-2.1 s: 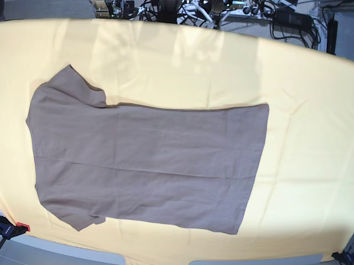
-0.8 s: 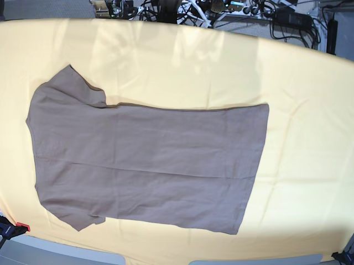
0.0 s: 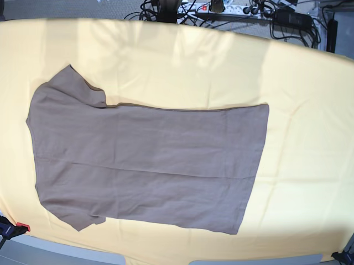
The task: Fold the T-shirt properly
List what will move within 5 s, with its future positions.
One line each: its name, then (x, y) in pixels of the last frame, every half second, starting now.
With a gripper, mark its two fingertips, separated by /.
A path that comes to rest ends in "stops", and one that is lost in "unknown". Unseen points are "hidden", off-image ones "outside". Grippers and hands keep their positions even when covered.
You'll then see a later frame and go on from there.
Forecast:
grey-brown T-shirt: (141, 159) (141, 159) (141, 159) (141, 159) (141, 159) (141, 160) (141, 162) (141, 159) (144, 136) (145, 112) (143, 124)
robot's left gripper: outside outside (262, 20)/(262, 20) (270, 78)/(270, 78) (275, 110)/(270, 91) (253, 130)/(250, 112) (248, 132)/(245, 118) (253, 123)/(253, 121) (263, 100)/(263, 98) (265, 63)/(265, 61) (253, 95)/(253, 93)
robot's right gripper: outside outside (67, 2)/(66, 2) (68, 57)/(67, 58) (84, 59)/(65, 75) (79, 66)/(60, 81) (70, 78)/(54, 93) (64, 95)/(63, 97) (62, 63)/(61, 65) (54, 43)/(53, 45) (54, 76)/(52, 77)

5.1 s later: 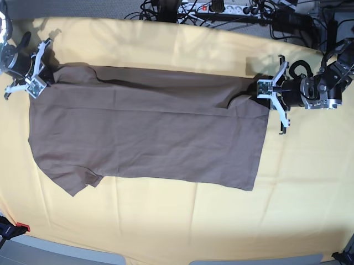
grey-brown T-shirt: (143, 126) (142, 131) (142, 131) (142, 131) (142, 131) (142, 131) (142, 131) (142, 132) (142, 132) (144, 129) (146, 112)
robot's left gripper: (251, 100)/(251, 99) (253, 118)/(252, 117) (263, 135)/(262, 118) (265, 130)/(264, 112) (266, 110)/(266, 94) (259, 112)/(259, 92) (254, 113)/(255, 92) (249, 103)/(249, 102) (256, 112)/(256, 111) (259, 108)/(259, 106) (269, 91)/(269, 89)
robot's right gripper: (53, 82)/(51, 84) (56, 100)/(55, 101) (52, 105)/(32, 121) (57, 73)/(39, 92) (48, 73)/(32, 91) (47, 74)/(37, 85) (47, 74)/(37, 85) (46, 76)/(36, 86) (33, 85)/(31, 86) (38, 78)/(36, 79) (36, 50)/(35, 51)

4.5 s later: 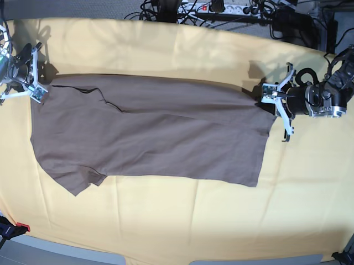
grey-brown T-shirt: (144, 129) (146, 112) (148, 95) (149, 87) (149, 87) (149, 87) (149, 87) (149, 87) (149, 87) (149, 88) (147, 98)
robot's left gripper: (259, 108)/(259, 106) (269, 91)/(269, 89) (268, 65)/(269, 64) (274, 82)/(277, 58) (295, 148)/(286, 127) (283, 149)/(271, 141) (248, 130)/(243, 125) (245, 133)/(245, 133) (245, 133)/(244, 133) (244, 134)/(244, 134) (243, 157)/(243, 156)
robot's right gripper: (38, 78)/(36, 79) (36, 50)/(35, 51) (37, 31)/(36, 33) (40, 38)/(28, 58) (26, 80)/(9, 99) (9, 93)/outside (15, 94)/outside (23, 137)/(7, 138) (45, 144)/(39, 138) (53, 137)/(51, 135) (41, 151)/(40, 151)

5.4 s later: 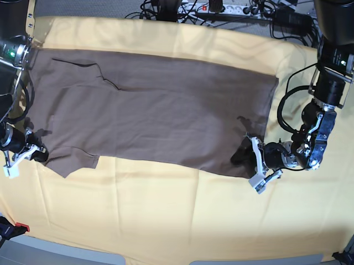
grey-brown T-shirt: (145, 110) (144, 104) (142, 97) (141, 92) (141, 90) (141, 90) (141, 92) (141, 90) (141, 87) stops
robot's left gripper: (235, 162)/(235, 161) (237, 146)/(237, 146) (249, 131)/(249, 131) (253, 113)/(253, 113) (250, 95)/(250, 95) (259, 116)/(259, 116) (260, 118)/(260, 117) (256, 116)/(256, 116) (256, 95)/(251, 81) stops
robot's right gripper: (47, 162)/(46, 162) (57, 143)/(56, 143) (46, 132)/(45, 132) (47, 123)/(45, 124) (46, 123)/(45, 123) (44, 123)/(43, 124) (41, 123)/(39, 124) (40, 123)/(39, 124) (45, 131)/(31, 136) (60, 132)/(44, 137) (73, 134)/(66, 135)

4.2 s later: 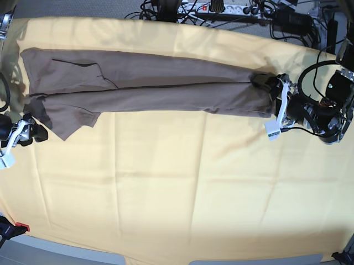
robot's left gripper: (259, 95)/(253, 81) (259, 95)/(253, 82) (258, 95)/(253, 82) (259, 96)/(253, 82) (260, 97)/(254, 82) (270, 98)/(263, 84) (283, 127)/(275, 114) (320, 160)/(310, 151) (327, 127)/(317, 123) (287, 98)/(278, 95) (263, 93)/(256, 90)
robot's right gripper: (49, 139)/(36, 144) (68, 132)/(53, 135) (67, 134)/(66, 134) (73, 117)/(72, 117) (74, 82)/(73, 83) (63, 72)/(62, 73) (51, 64)/(44, 73) (52, 90)/(51, 91) (61, 84)/(60, 84) stops

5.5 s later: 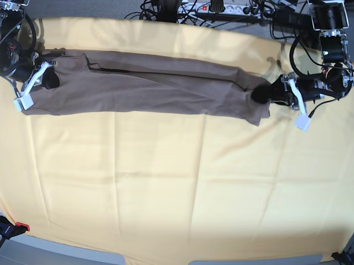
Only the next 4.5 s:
grey-brown T-shirt: (141, 85) (129, 85) (117, 85) (111, 85) (112, 85) (112, 85) (112, 85) (101, 84) (92, 89) (110, 91)
robot's left gripper: (257, 100)/(256, 99) (230, 108)/(229, 107) (172, 92)/(171, 90) (158, 97)/(151, 82) (161, 95)/(161, 95) (245, 122)/(245, 122) (261, 120)/(260, 120) stops
robot's right gripper: (60, 85)/(60, 85) (60, 85)/(60, 85) (60, 85)/(60, 85) (62, 84)/(59, 85) (64, 96)/(57, 99) (27, 110)/(15, 109) (43, 86)/(37, 83) (34, 88)/(33, 88) (24, 112)/(23, 113) (81, 111)/(78, 114)

